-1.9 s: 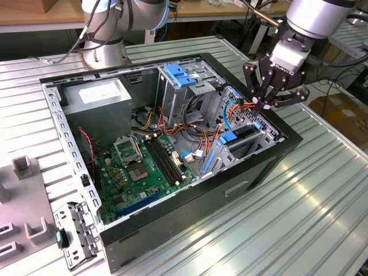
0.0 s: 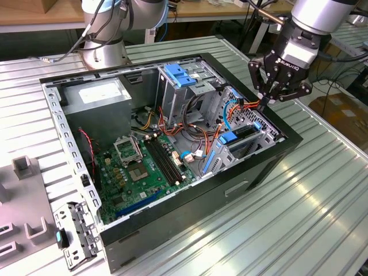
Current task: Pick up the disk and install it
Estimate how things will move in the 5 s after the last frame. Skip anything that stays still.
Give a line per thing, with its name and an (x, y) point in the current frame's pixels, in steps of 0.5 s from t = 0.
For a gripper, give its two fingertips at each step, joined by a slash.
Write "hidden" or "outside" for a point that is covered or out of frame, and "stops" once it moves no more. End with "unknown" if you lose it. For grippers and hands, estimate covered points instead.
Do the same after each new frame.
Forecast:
gripper: (261, 106)/(261, 106) (261, 106)/(261, 106) (261, 106)/(261, 106) (262, 104)/(262, 104) (262, 99)/(262, 99) (262, 98)/(262, 98) (261, 98)/(262, 98) (263, 98)/(263, 98) (263, 97)/(263, 97) (262, 98)/(266, 98) (262, 100)/(269, 100)

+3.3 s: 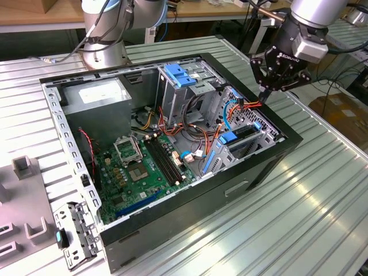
gripper: (262, 98)/(262, 98) (263, 97)/(263, 97) (262, 97)/(265, 98) (263, 100)/(269, 100) (261, 100)/(270, 101) (258, 100)/(267, 101) stops

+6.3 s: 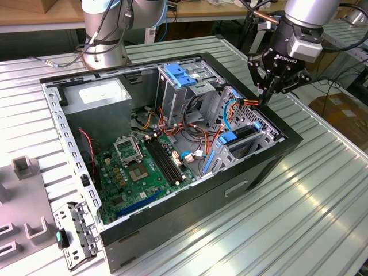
gripper: (261, 101)/(264, 101) (260, 101)/(263, 102) (258, 102)/(261, 103) (255, 103)/(258, 104) stops

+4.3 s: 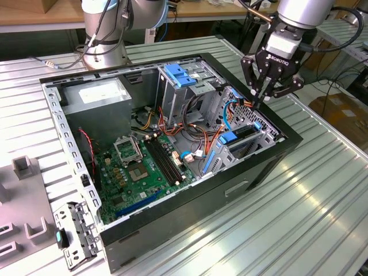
multicolored power cable with black connectors: (242, 105) (242, 105) (241, 105) (241, 105) (241, 105) (240, 106) (239, 107) (237, 108) (236, 110) (237, 113) (237, 114)
gripper: (255, 103)/(258, 104) (255, 103)/(257, 105) (254, 103)/(257, 105) (254, 104)/(257, 105) (254, 104)/(257, 105) (251, 106)/(253, 107) (250, 107)/(252, 109) (248, 108)/(250, 110) (245, 110)/(247, 112) (249, 115)/(251, 117) (249, 118)/(251, 119)

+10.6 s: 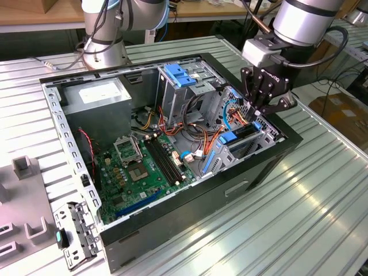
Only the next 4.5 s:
gripper: (251, 118)/(251, 118) (251, 117)/(252, 117) (251, 117)/(251, 117) (248, 118)/(248, 118) (245, 119)/(246, 119) (248, 115)/(248, 115) (249, 113)/(249, 113) (249, 110)/(249, 110) (247, 105)/(247, 105) (243, 98)/(243, 98)

